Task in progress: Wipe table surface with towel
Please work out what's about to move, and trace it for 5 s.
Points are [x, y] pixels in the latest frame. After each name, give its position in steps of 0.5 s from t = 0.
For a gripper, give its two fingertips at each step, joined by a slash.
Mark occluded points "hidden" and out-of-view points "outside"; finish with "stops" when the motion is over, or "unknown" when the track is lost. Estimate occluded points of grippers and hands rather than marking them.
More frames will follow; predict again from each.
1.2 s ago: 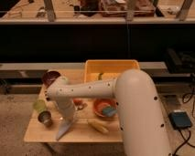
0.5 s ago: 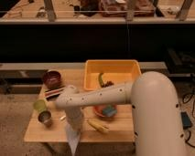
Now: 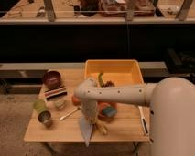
grey towel: [86, 128] [76, 126] [67, 125] [63, 139] [76, 139] [83, 130] [78, 122] [69, 126] [67, 131] [75, 134] [83, 124]
robot's right gripper: [92, 122]/[90, 122] [86, 115]/[84, 115] [72, 118]/[70, 118] [69, 131]/[68, 132] [82, 132]/[81, 132] [89, 123]/[88, 123] [84, 114]/[82, 114] [71, 117]/[70, 117] [69, 127]/[68, 127] [81, 127]/[79, 127] [90, 117]/[88, 117]

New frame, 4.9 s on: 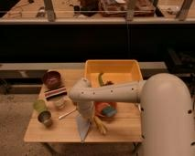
grey towel: [83, 126] [81, 119] [73, 119] [67, 127] [74, 134] [82, 128] [79, 122] [69, 125] [64, 129] [72, 127] [80, 125]
robot's right gripper: [89, 120]/[88, 119] [86, 111]/[85, 111] [77, 113]/[76, 113] [70, 124]/[69, 124] [81, 127]/[80, 127] [90, 122]/[88, 122] [85, 113]/[84, 113] [73, 116]/[72, 116] [67, 128]/[66, 129] [80, 129]/[79, 129] [91, 121]/[90, 121]

